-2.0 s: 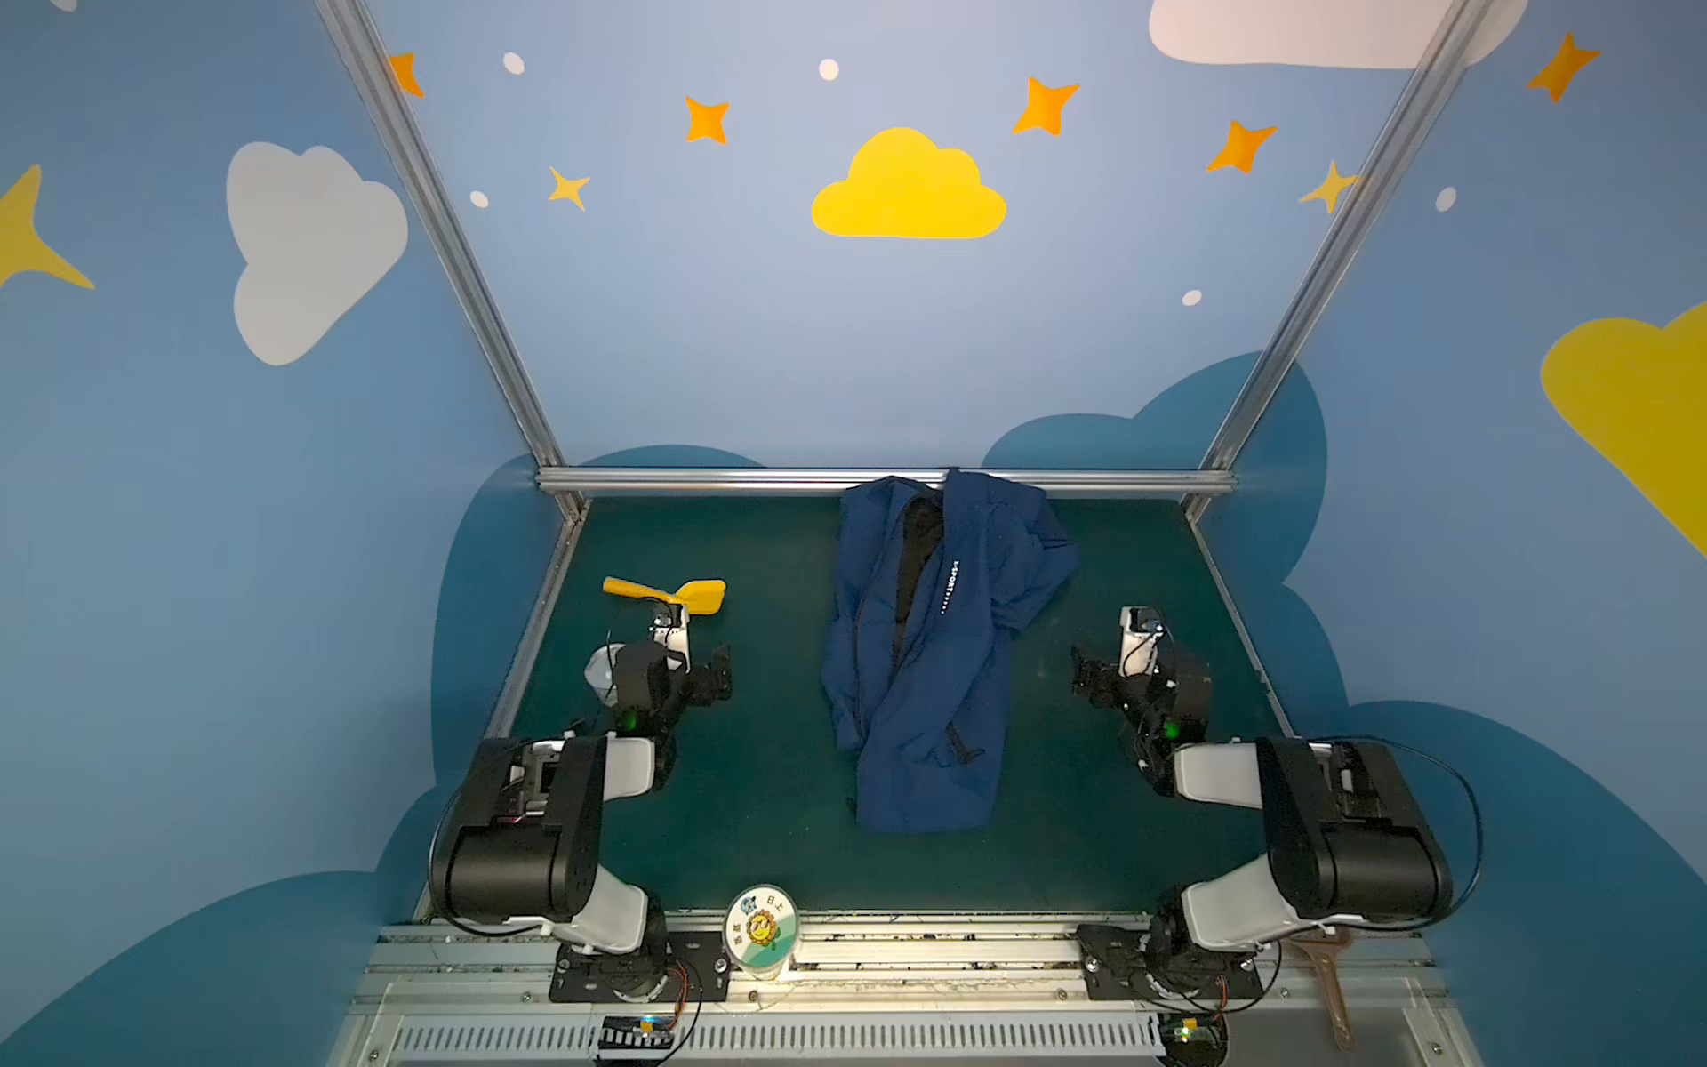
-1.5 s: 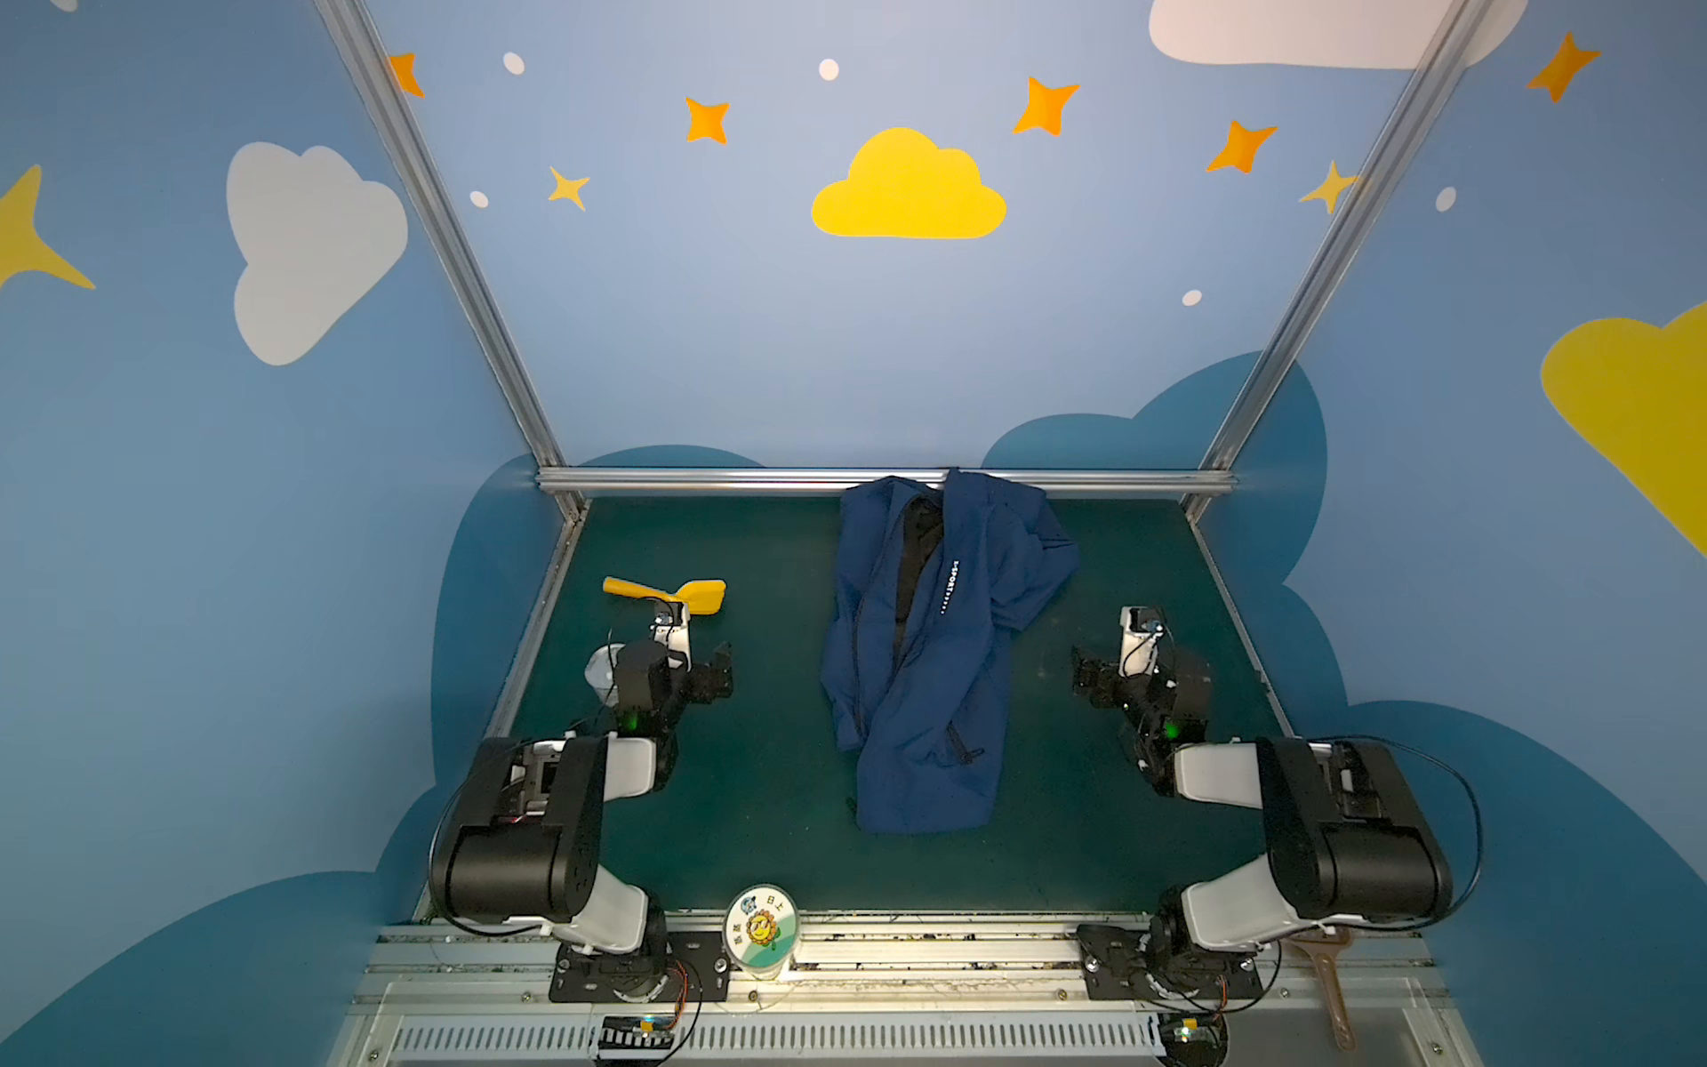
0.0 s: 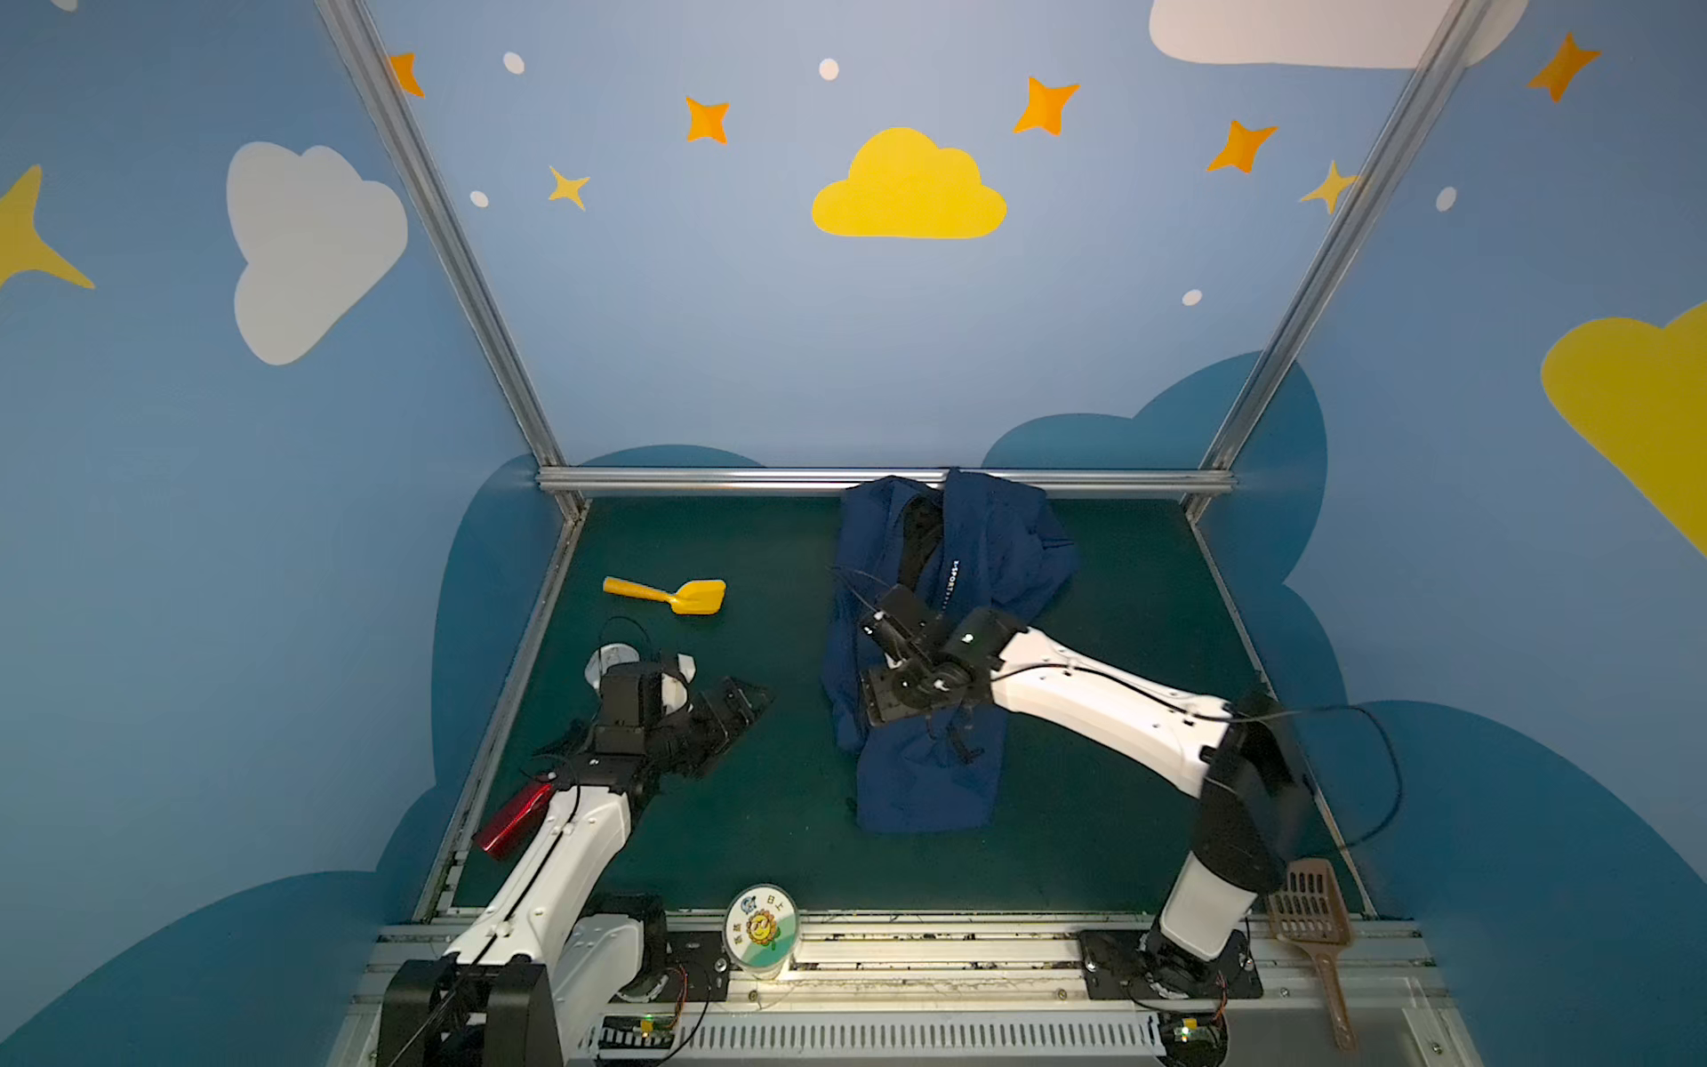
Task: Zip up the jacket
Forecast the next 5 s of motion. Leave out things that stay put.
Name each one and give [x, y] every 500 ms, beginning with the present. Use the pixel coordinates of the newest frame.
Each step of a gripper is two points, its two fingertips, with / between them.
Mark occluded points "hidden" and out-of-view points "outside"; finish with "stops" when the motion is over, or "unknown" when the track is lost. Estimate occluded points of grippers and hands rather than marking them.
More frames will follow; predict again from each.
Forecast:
left gripper: [747, 683]/[768, 702] [746, 691]/[771, 709] [744, 700]/[773, 716] [744, 702]/[776, 718] [744, 699]/[776, 715] [744, 696]/[776, 712] [768, 674]/[784, 715] [789, 643]/[795, 704] [811, 608]/[822, 670] stops
right gripper: [867, 723]/[888, 720] [856, 720]/[882, 719] [845, 718]/[876, 718] [839, 711]/[866, 711] [845, 711]/[864, 711] [853, 712]/[864, 712] [828, 674]/[835, 678] [803, 630]/[806, 638] [808, 624]/[811, 632] [821, 633]/[823, 641] [830, 625]/[833, 633]

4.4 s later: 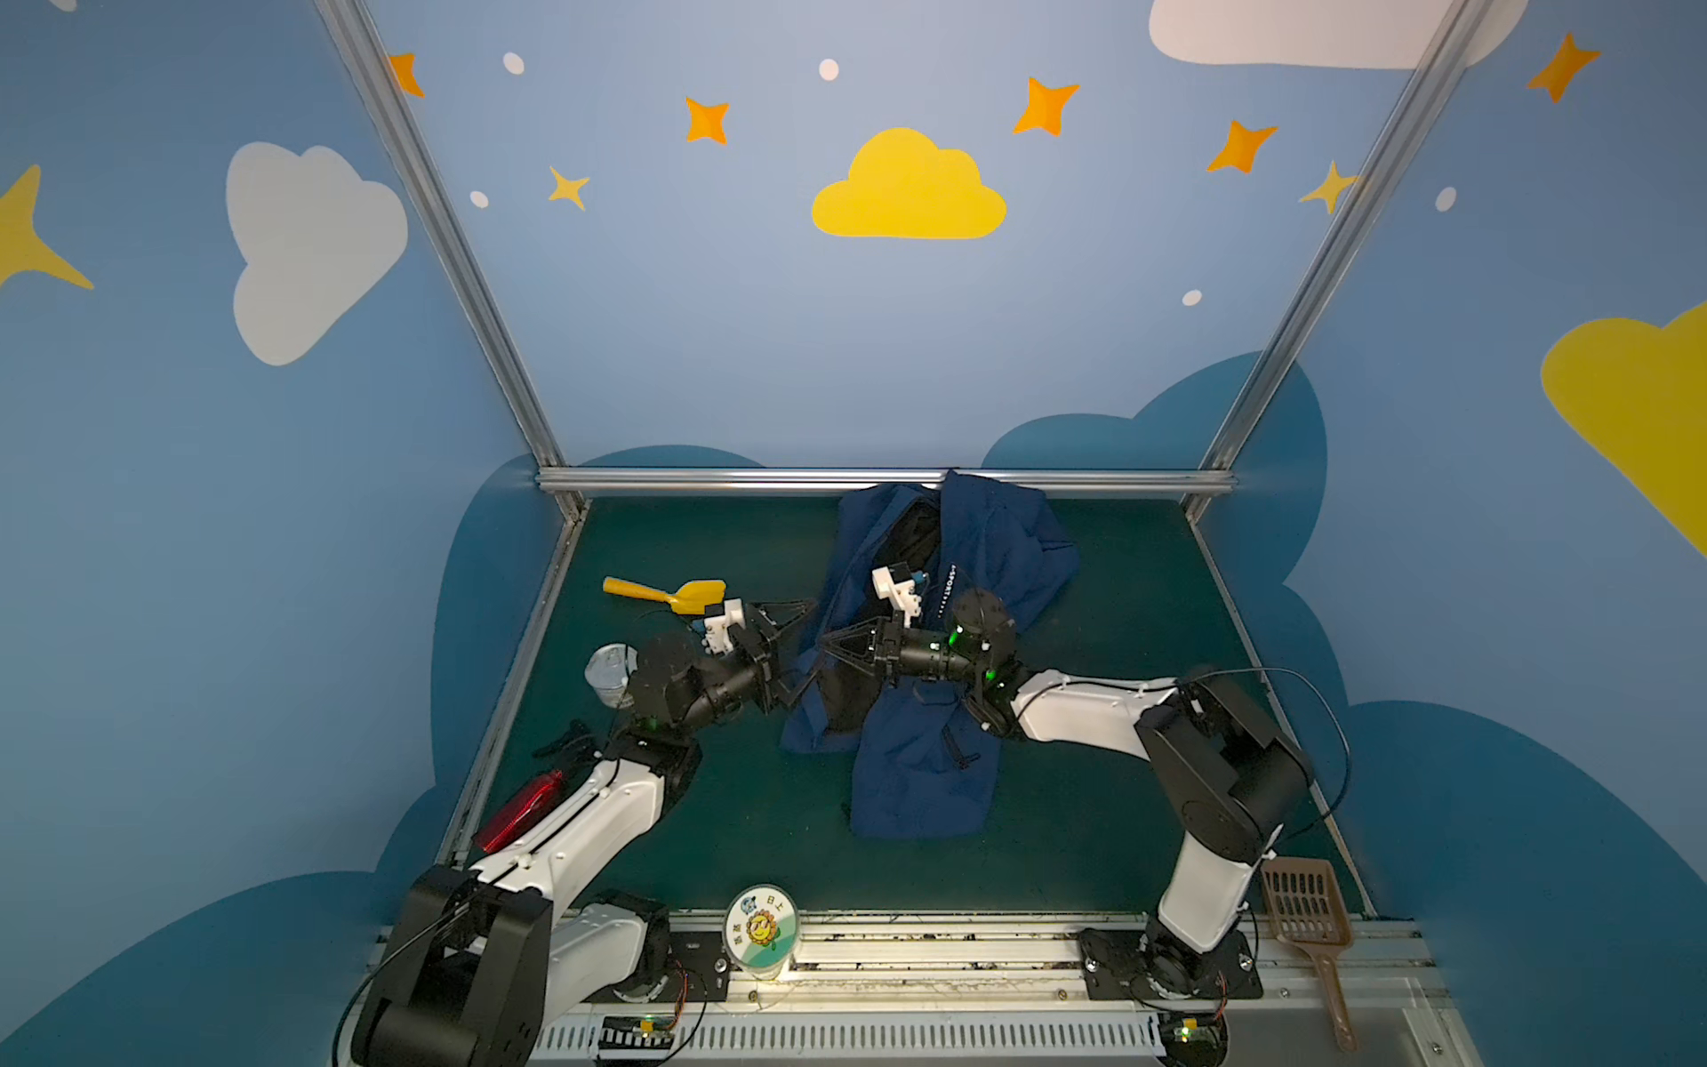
left gripper: [811, 606]/[822, 670] [813, 615]/[819, 664] [815, 625]/[816, 658] [815, 633]/[813, 654] [811, 637]/[812, 657] [808, 640]/[811, 659] [810, 637]/[813, 654] [812, 639]/[815, 652] [814, 654]/[816, 662] [809, 671]/[812, 679] [787, 677]/[790, 685]
right gripper: [819, 635]/[822, 643] [828, 626]/[831, 634] [838, 618]/[841, 626] [842, 612]/[845, 620] [827, 618]/[829, 626] [816, 619]/[819, 632] [820, 624]/[822, 646] [822, 630]/[826, 658] [820, 632]/[827, 660] [833, 630]/[845, 661] [856, 771]/[881, 776]

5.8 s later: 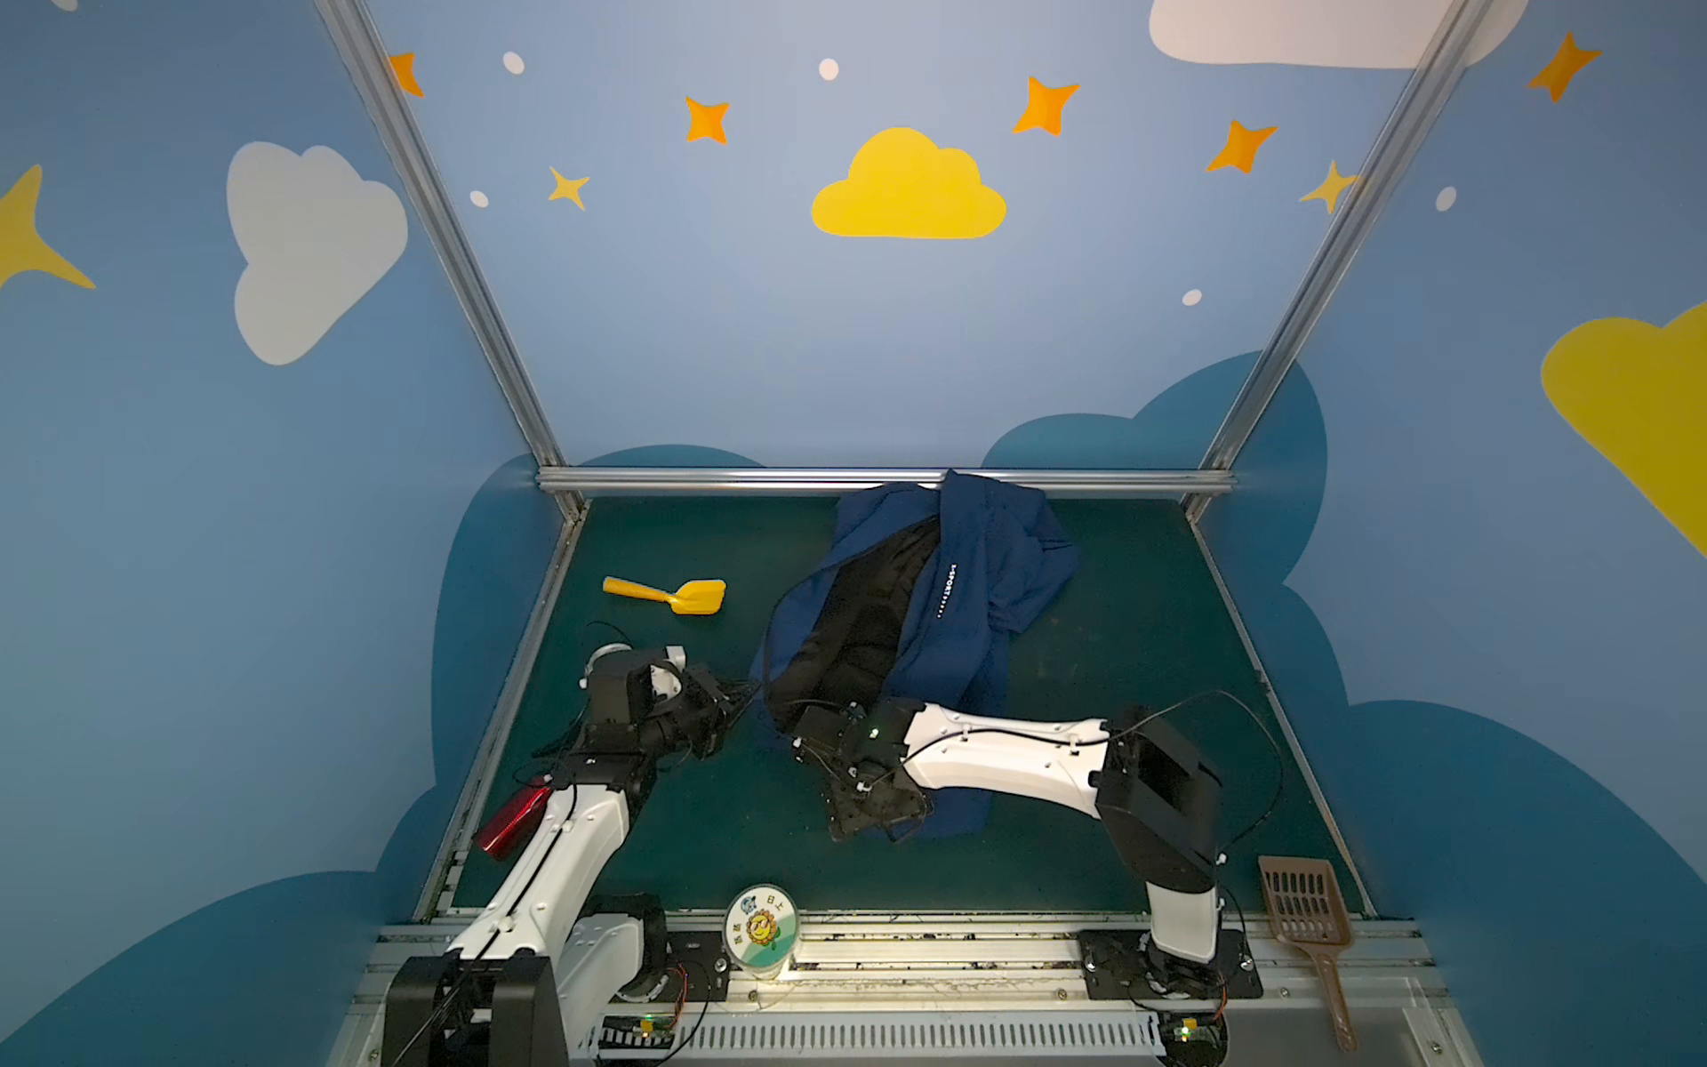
left gripper: [755, 688]/[757, 696] [755, 687]/[757, 695] [756, 689]/[758, 697] [765, 690]/[768, 698] [786, 671]/[790, 679] [792, 649]/[797, 657] [794, 627]/[800, 634] [810, 609]/[816, 616] [826, 614]/[831, 622] stops
right gripper: [832, 840]/[867, 832] [862, 832]/[889, 830] [865, 830]/[882, 828] [873, 814]/[882, 814] [886, 748]/[888, 755] [884, 678]/[879, 686] [876, 649]/[872, 657] stops

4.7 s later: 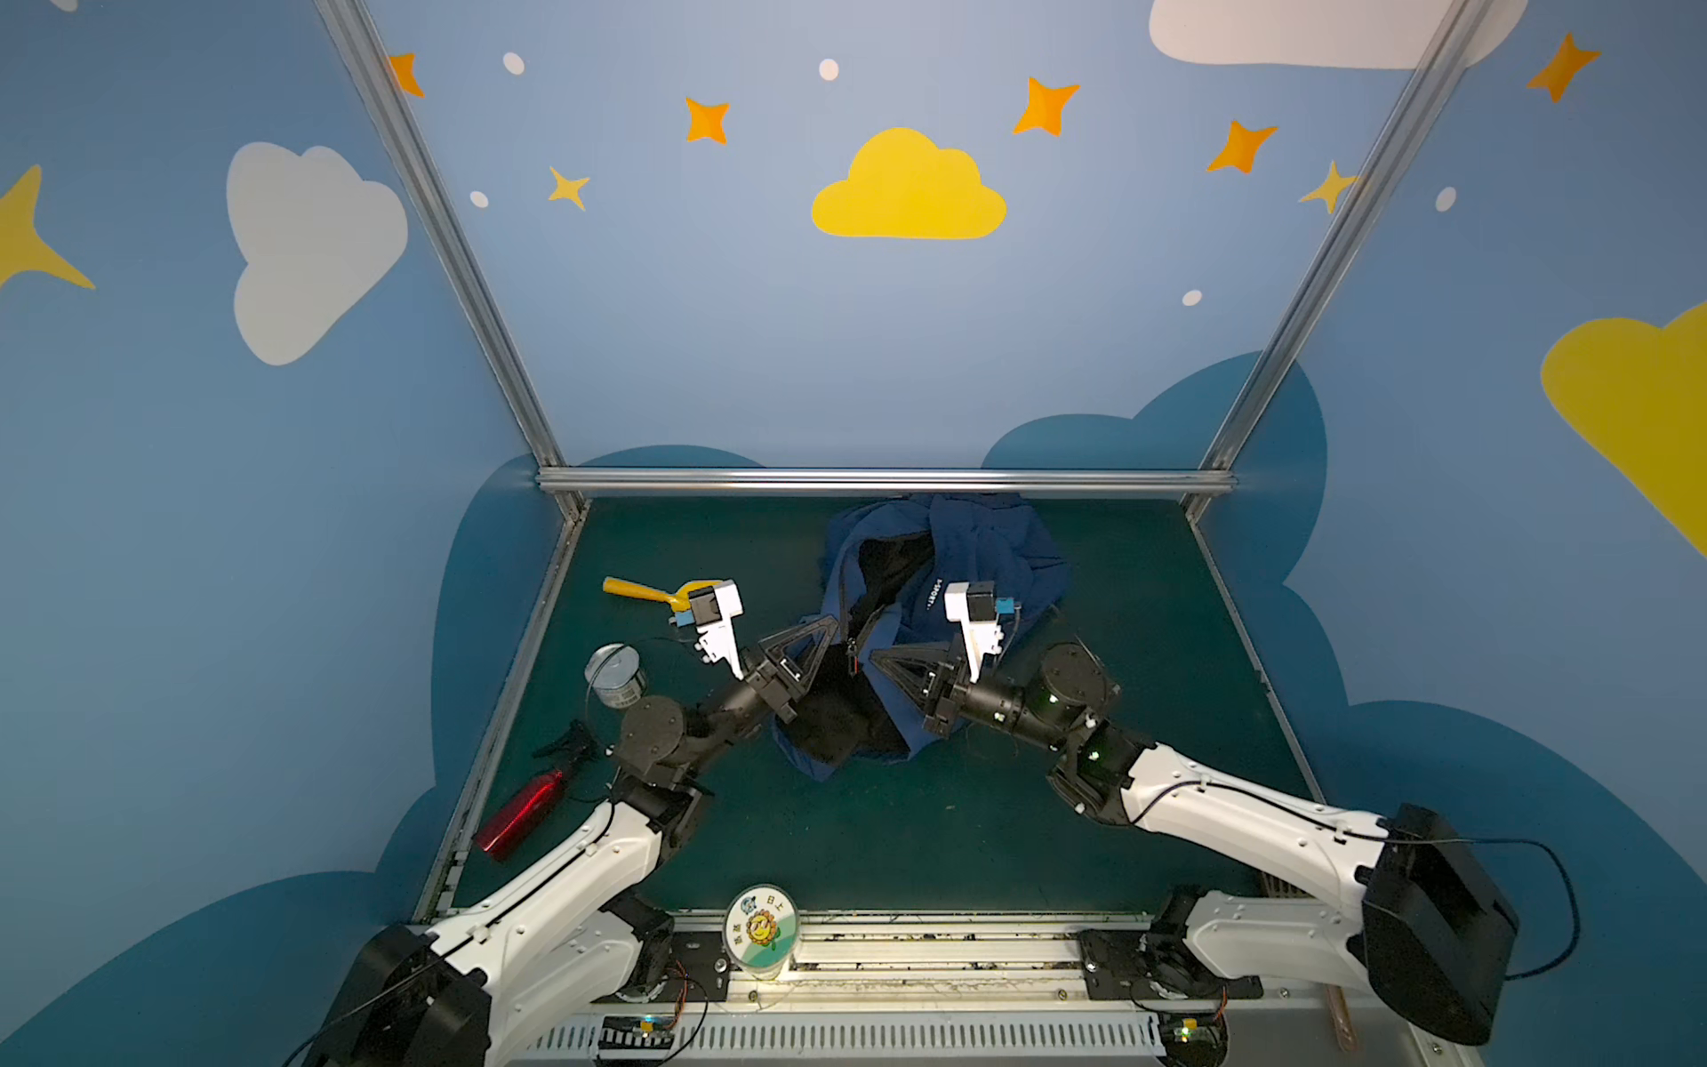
navy blue jacket: [909, 622] [909, 622] [908, 623] [907, 624] [907, 624] [905, 635] [900, 642] stops
right gripper: [872, 651]/[870, 659] [872, 648]/[870, 656] [875, 644]/[872, 652] [878, 640]/[875, 648] [875, 635]/[872, 643] [879, 639]/[876, 647] [876, 642]/[873, 650] [873, 634]/[870, 642] [861, 625]/[859, 633] [848, 614]/[845, 622] [867, 592]/[863, 600]

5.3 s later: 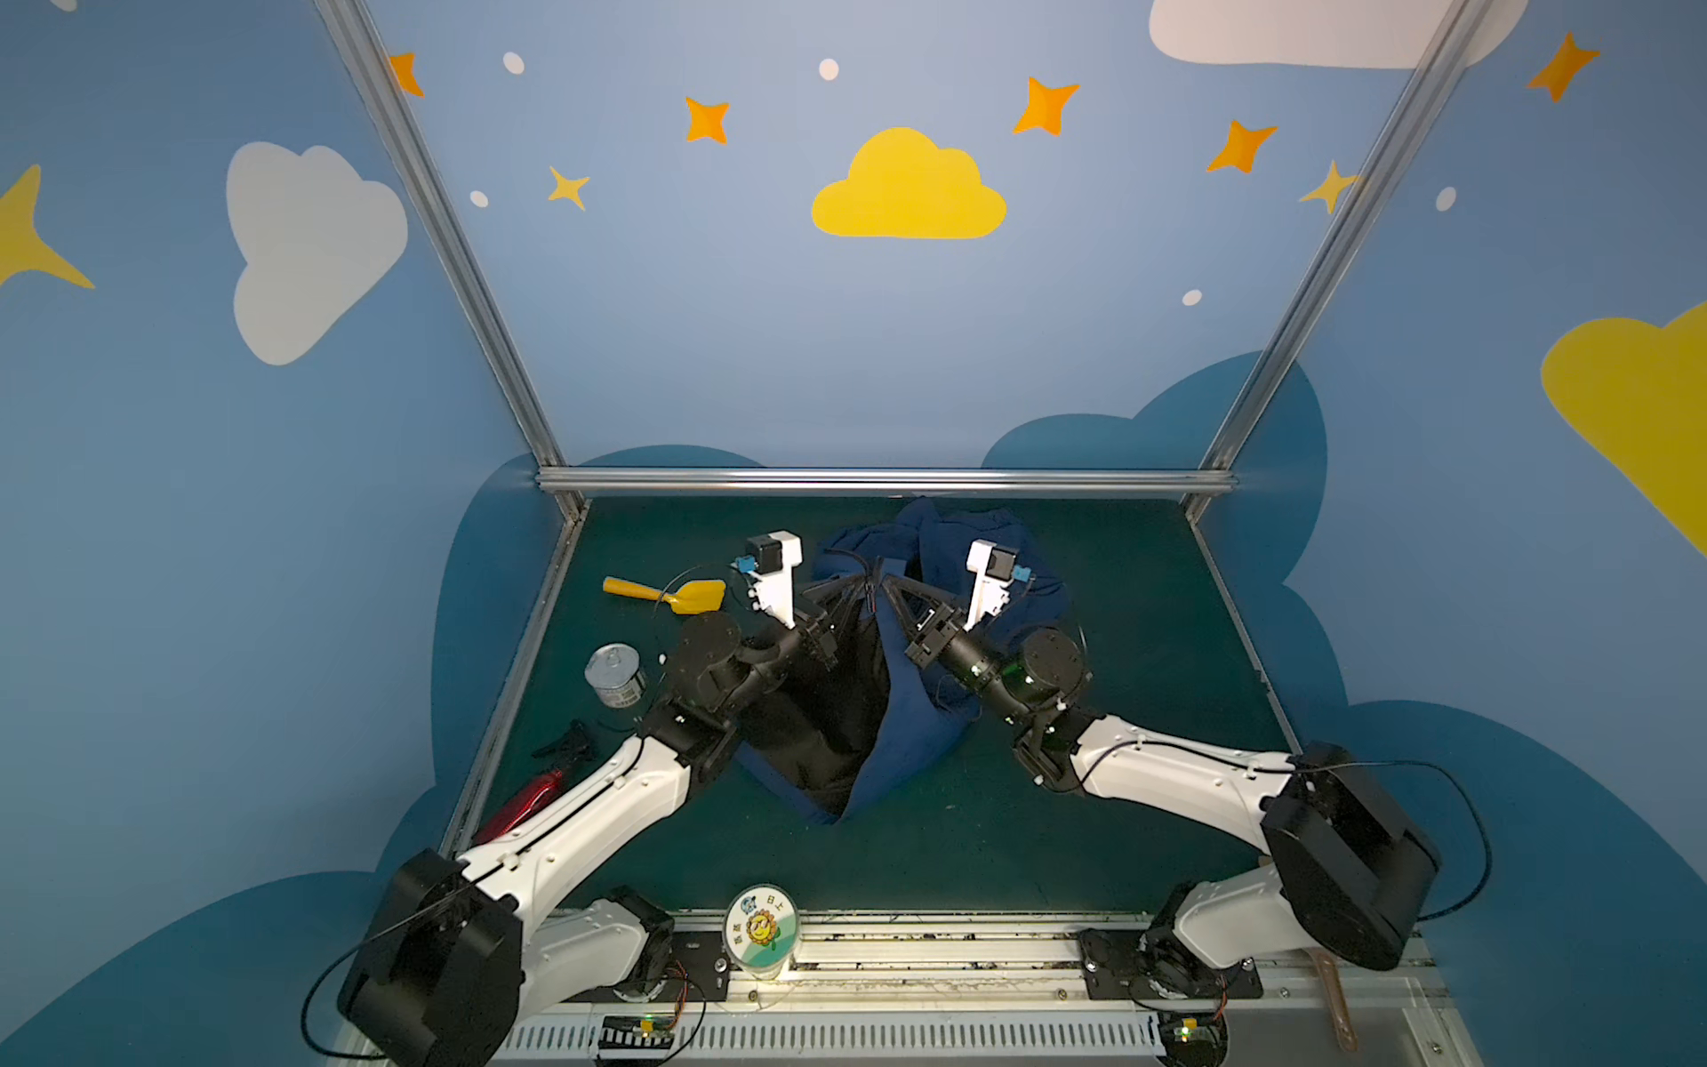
left gripper: [867, 576]/[872, 584] [878, 600]/[883, 608] [879, 613]/[883, 623] [880, 625]/[883, 635] stops
right gripper: [886, 576]/[880, 584] [893, 600]/[888, 608] [898, 641]/[892, 652] [901, 683]/[893, 695] [882, 677]/[877, 693] [871, 667]/[866, 683] [870, 664]/[864, 680] [871, 662]/[865, 677] stops

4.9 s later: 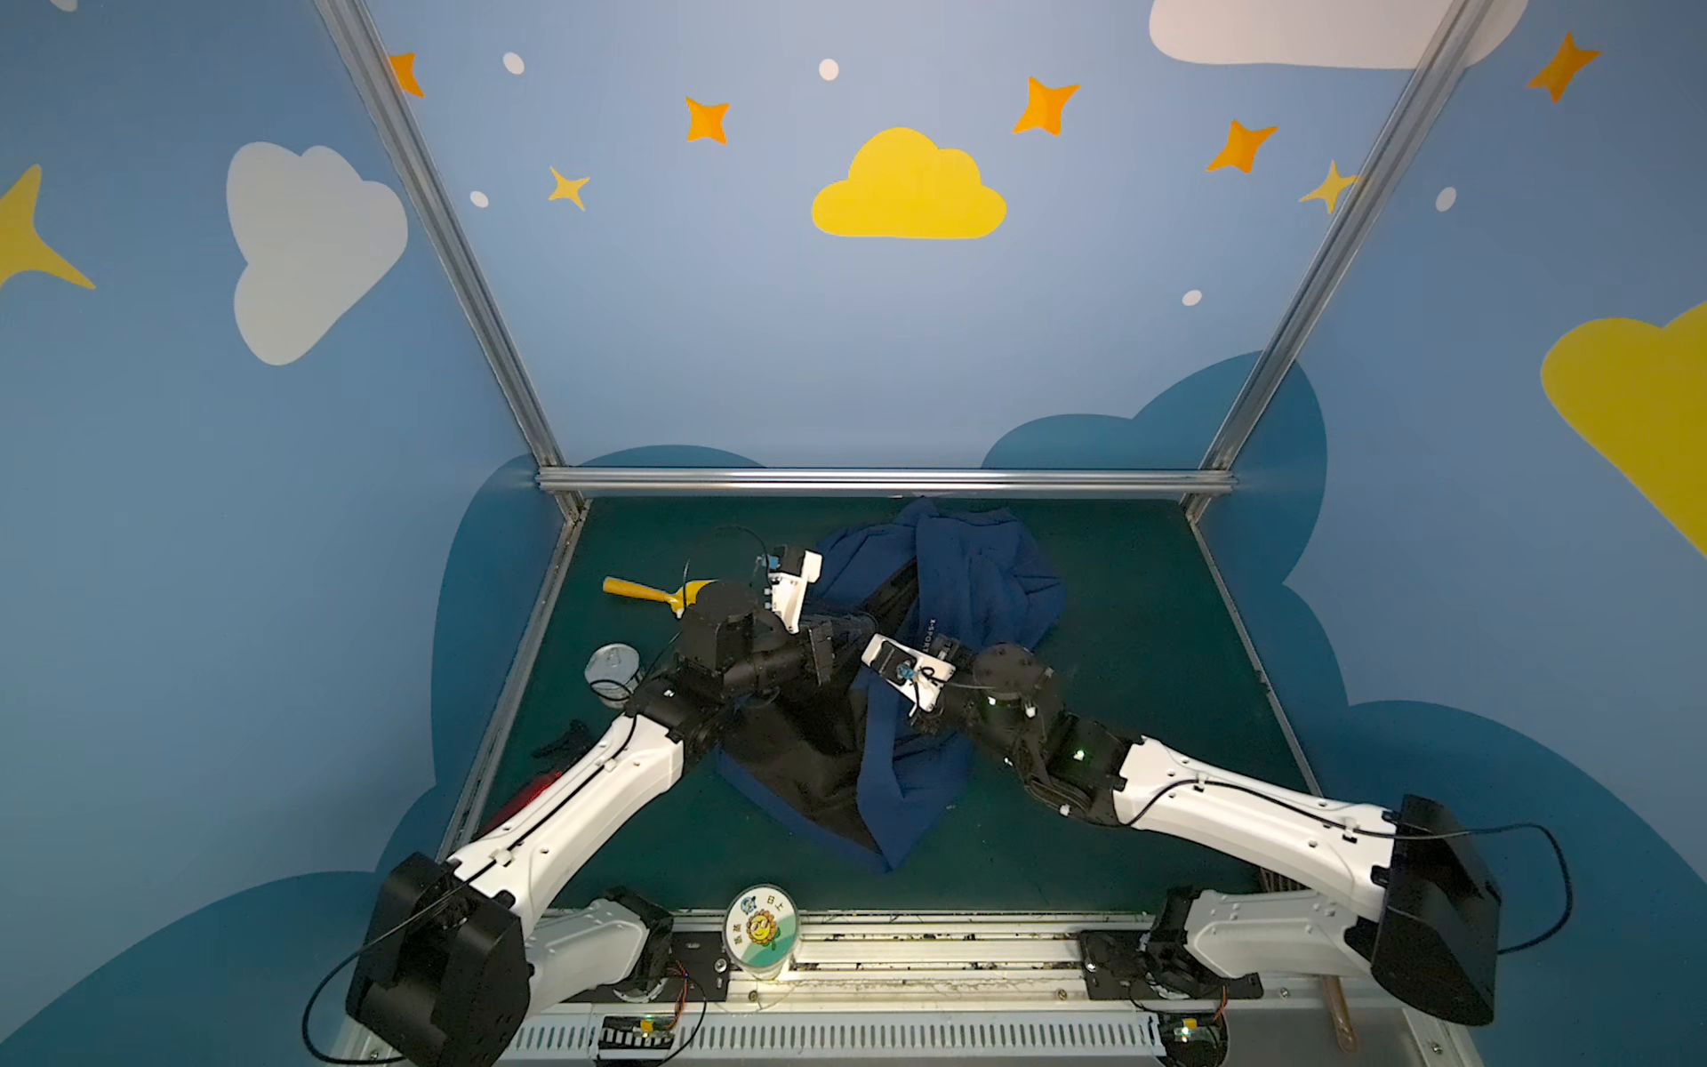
navy blue jacket: [878, 672] [880, 675] [883, 675] [884, 675] [886, 666] [888, 640] [892, 651] [880, 651] [891, 643] [910, 659] [926, 672]
left gripper: [870, 627]/[872, 638] [862, 638]/[864, 648] [858, 643]/[861, 654] [850, 638]/[853, 649] [834, 628]/[837, 639] [808, 640]/[811, 651] [772, 713]/[775, 724] [720, 699]/[723, 710] [680, 696]/[683, 707] [688, 712]/[690, 723] [693, 731]/[696, 742]
right gripper: [870, 656]/[864, 664] [872, 654]/[867, 662] [871, 650]/[866, 658] [868, 623]/[862, 631] [889, 584]/[883, 592] [947, 582]/[942, 590] [932, 654]/[927, 662] [944, 560]/[939, 568] [1019, 525]/[1014, 533] [1103, 609]/[1098, 617] [1139, 680]/[1134, 688]

